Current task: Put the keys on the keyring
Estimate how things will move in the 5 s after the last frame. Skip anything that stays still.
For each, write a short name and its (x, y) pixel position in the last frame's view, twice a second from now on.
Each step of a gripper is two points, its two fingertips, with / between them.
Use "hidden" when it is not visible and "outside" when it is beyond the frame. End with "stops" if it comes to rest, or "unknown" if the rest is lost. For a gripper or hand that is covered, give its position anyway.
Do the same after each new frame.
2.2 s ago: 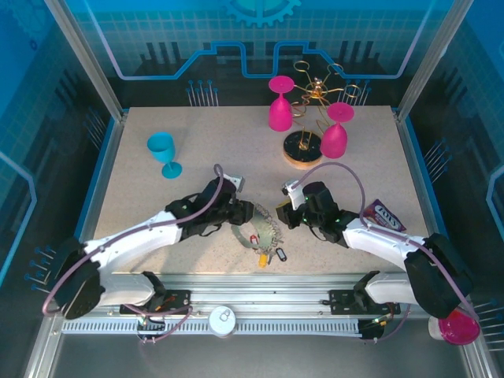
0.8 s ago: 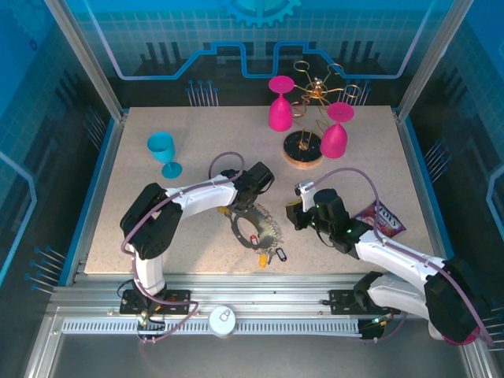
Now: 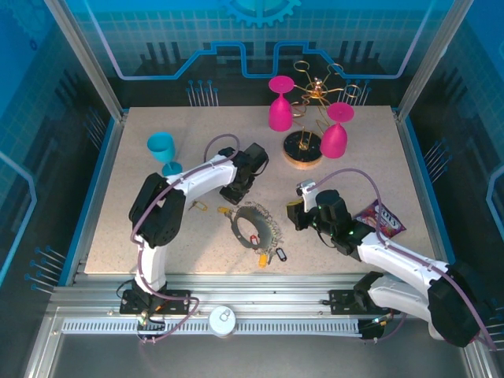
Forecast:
large metal keyring with tagged keys: (256, 228) (256, 228) (256, 228) (257, 228) (257, 228) (257, 228) (257, 228) (257, 228) (257, 228) (256, 215) (254, 183)
robot's left gripper: (233, 199)/(239, 191) (234, 206)/(241, 198) (234, 208)/(241, 199) (233, 213)/(240, 205) (231, 205)/(240, 197) (232, 197)/(241, 192) (234, 206)/(242, 200) (235, 209)/(243, 204) (240, 208)/(244, 205) (241, 201)/(242, 201) (251, 166)/(252, 166)

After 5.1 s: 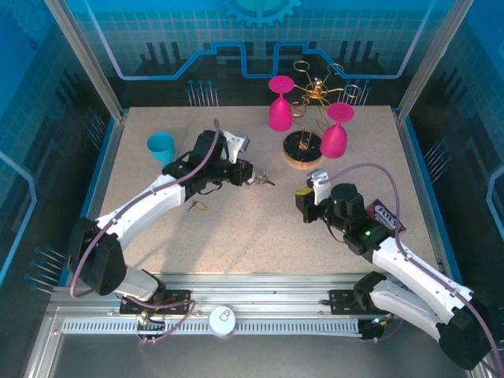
large metal keyring with tagged keys: (254, 176) (255, 207) (260, 215) (261, 215) (260, 217) (258, 217) stops
robot's left gripper: (253, 169)/(253, 169) (257, 188)/(257, 188) (260, 195)/(260, 195) (260, 199)/(260, 199) (261, 199)/(261, 199) (259, 198)/(260, 200) stops
robot's right gripper: (296, 194)/(297, 193) (284, 190)/(285, 189) (267, 206)/(268, 202) (263, 205)/(264, 199) (261, 202)/(262, 199) (261, 201)/(261, 201) (260, 203)/(260, 203) (263, 212)/(265, 204) (260, 204)/(262, 198) stops

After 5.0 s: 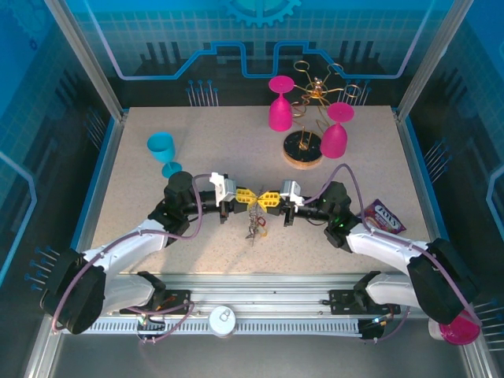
large metal keyring with tagged keys: (255, 215) (255, 218) (254, 221) (254, 222) (254, 220) (254, 220) (254, 221) (254, 223) (254, 224) stops
robot's left gripper: (257, 198)/(257, 199) (255, 199)/(256, 201) (255, 202)/(255, 202) (252, 207)/(253, 207) (254, 205)/(254, 205) (254, 205)/(254, 205) (253, 201)/(253, 204) (253, 207)/(253, 207) (252, 208)/(252, 208) (251, 210)/(251, 210) (250, 207)/(251, 214)
robot's right gripper: (259, 201)/(259, 200) (258, 203)/(259, 203) (261, 206)/(261, 201) (260, 211)/(261, 203) (258, 208)/(258, 201) (256, 206)/(256, 205) (258, 206)/(258, 205) (257, 207)/(257, 206) (259, 213)/(259, 205) (254, 210)/(254, 207) (254, 211)/(254, 210)

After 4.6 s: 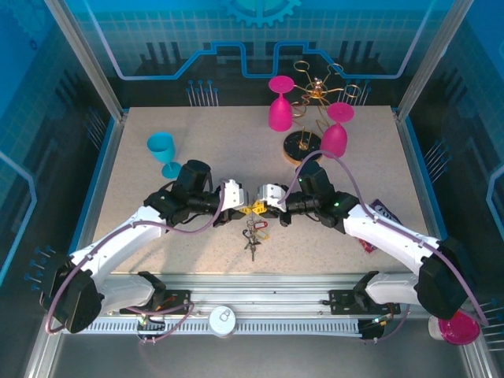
large metal keyring with tagged keys: (252, 226) (252, 227) (252, 228) (250, 227) (241, 221) (224, 215) (183, 210) (170, 206) (166, 204) (185, 206) (237, 205)
key with yellow tag: hidden hidden hidden hidden hidden hidden (198, 206) (198, 206) hidden (230, 217) (278, 222)
robot's left gripper: (251, 210)/(251, 210) (250, 211)/(250, 217) (250, 212)/(250, 217) (250, 214)/(250, 216) (245, 207)/(245, 208) (216, 200)/(216, 200) (168, 192)/(168, 192) (151, 188)/(151, 188) (149, 188)/(150, 188) (171, 184)/(171, 184) (231, 198)/(232, 198)
robot's right gripper: (254, 209)/(254, 209) (253, 211)/(253, 211) (253, 213)/(253, 212) (251, 214)/(251, 213) (260, 208)/(265, 191) (261, 187)/(269, 177) (210, 196)/(217, 187) (193, 203)/(201, 195) (190, 203)/(195, 199) (227, 209)/(228, 209) (279, 221)/(279, 221)

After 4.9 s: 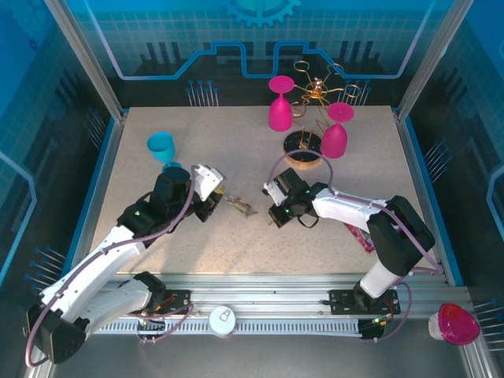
large metal keyring with tagged keys: (236, 203) (242, 212) (247, 220) (252, 228) stops
key with yellow tag: (277, 221) (281, 225) (284, 229) (287, 232) (287, 232) (287, 232) (287, 232) (287, 232) (286, 227) (276, 217) (265, 218)
robot's left gripper: (221, 192)/(221, 192) (246, 212)/(246, 212) stops
robot's right gripper: (274, 215)/(274, 215) (281, 225)/(286, 222) (283, 223)/(291, 219) (285, 226)/(292, 225) (284, 229)/(289, 228) (286, 228)/(286, 228) (284, 226)/(286, 226) (283, 226)/(286, 226) (285, 225)/(285, 225) (275, 212)/(275, 212) (263, 215)/(263, 215)

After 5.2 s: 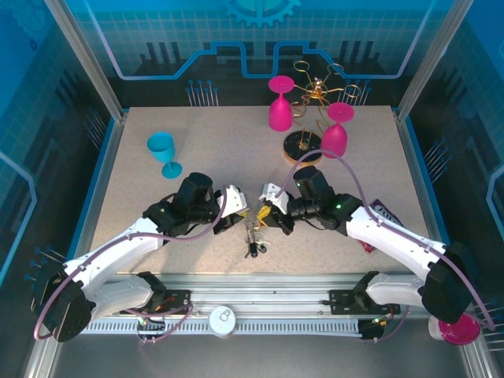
key with yellow tag: (261, 219) (256, 216) (252, 214) (253, 211) stops
robot's right gripper: (259, 217)/(259, 217) (252, 213)/(253, 213) (252, 210)/(252, 210) (252, 205)/(252, 204) (251, 203)/(252, 203) (251, 201)/(251, 200) (250, 200)/(251, 200) (250, 201)/(257, 194) (261, 211)/(264, 203) (252, 210)/(253, 203) (249, 207)/(249, 204)

